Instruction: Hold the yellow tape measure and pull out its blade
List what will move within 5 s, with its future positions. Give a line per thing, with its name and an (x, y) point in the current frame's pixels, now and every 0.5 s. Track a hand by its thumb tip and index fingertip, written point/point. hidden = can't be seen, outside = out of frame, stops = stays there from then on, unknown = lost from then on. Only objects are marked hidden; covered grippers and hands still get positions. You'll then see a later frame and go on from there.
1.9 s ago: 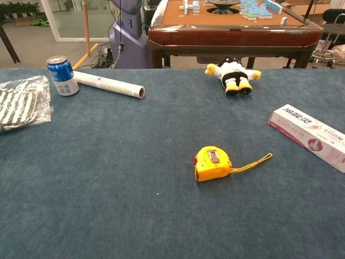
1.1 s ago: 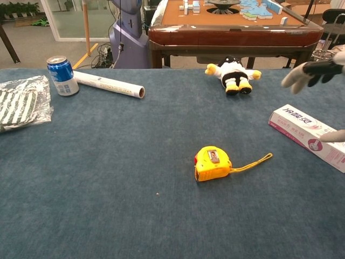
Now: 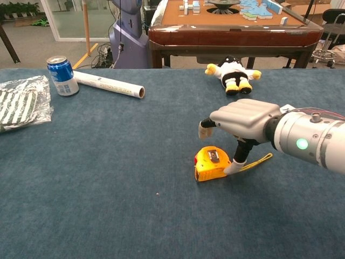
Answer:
yellow tape measure: (212, 163) (212, 163) (213, 163) (203, 142) (166, 118) (134, 104) (117, 96) (110, 88) (108, 85) (102, 86) (97, 86)
left robot hand: outside outside outside outside (16, 88)/(21, 32) (35, 90)/(39, 35) (49, 90)/(52, 38) (56, 91)/(58, 41) (63, 92)/(65, 41) (66, 93)/(68, 41) (67, 94)/(68, 41)
right robot hand: (225, 172)/(202, 138) (219, 178)/(199, 148) (216, 178)/(200, 151) (205, 157)/(192, 128) (166, 133)/(160, 103) (134, 119)/(131, 90) (117, 111)/(115, 81) (109, 104)/(109, 72) (107, 101)/(108, 69) (101, 102)/(103, 71) (94, 101)/(98, 70)

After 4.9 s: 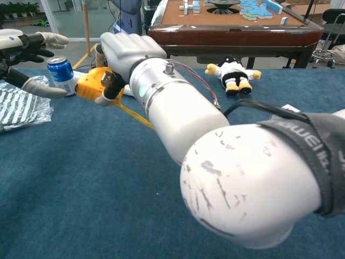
yellow tape measure: (98, 85) (92, 87) (88, 89) (84, 92) (84, 93) (85, 92) (86, 90) (89, 89) (88, 87) (90, 87) (87, 90)
left robot hand: (66, 94)/(68, 41) (68, 94)/(69, 41) (68, 96)/(69, 44) (70, 97)/(71, 46) (67, 97)/(67, 47) (64, 97)/(63, 48) (61, 95)/(61, 53) (57, 92)/(60, 65) (50, 87)/(51, 75) (45, 84)/(42, 78) (43, 83)/(41, 79)
right robot hand: (96, 100)/(100, 70) (88, 102)/(93, 71) (85, 103)/(90, 73) (80, 106)/(86, 76) (81, 107)/(87, 77) (81, 107)/(87, 77) (83, 104)/(88, 75) (85, 103)/(90, 73) (85, 101)/(90, 72) (86, 101)/(92, 72) (84, 103)/(89, 74)

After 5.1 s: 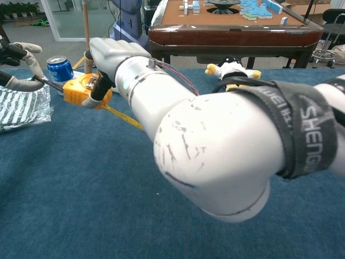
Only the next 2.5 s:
yellow tape measure: (87, 91) (90, 96) (93, 97) (98, 96) (105, 94) (122, 93)
left robot hand: (43, 83)/(42, 79) (42, 86)/(43, 83) (40, 87)/(38, 83) (34, 86)/(29, 81) (19, 84)/(12, 78) outside
right robot hand: (83, 104)/(88, 75) (86, 108)/(91, 81) (88, 109)/(94, 82) (93, 108)/(98, 81) (101, 106)/(104, 79) (120, 106)/(120, 78)

